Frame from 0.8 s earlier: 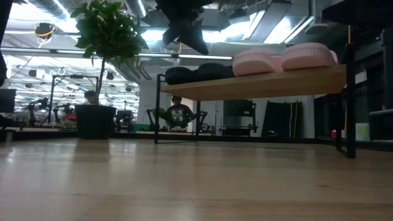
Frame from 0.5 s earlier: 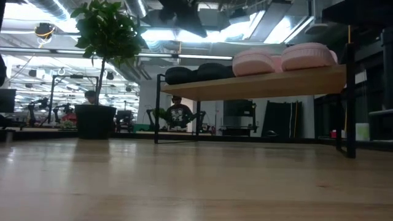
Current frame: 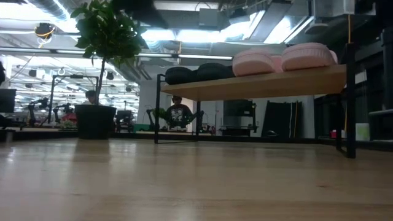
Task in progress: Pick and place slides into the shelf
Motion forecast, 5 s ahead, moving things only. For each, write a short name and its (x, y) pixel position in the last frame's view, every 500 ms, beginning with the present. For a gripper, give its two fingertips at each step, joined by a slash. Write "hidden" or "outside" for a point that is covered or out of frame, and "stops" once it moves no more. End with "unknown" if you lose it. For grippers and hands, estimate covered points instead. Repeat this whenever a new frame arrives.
robot's left gripper: (169, 28)/(169, 28) (134, 12)/(134, 12) (116, 37)/(116, 37) (113, 60)/(113, 60) stops
robot's right gripper: outside outside outside outside outside outside outside outside (320, 37)/(318, 38) (317, 40)/(316, 41) (317, 33)/(316, 34)

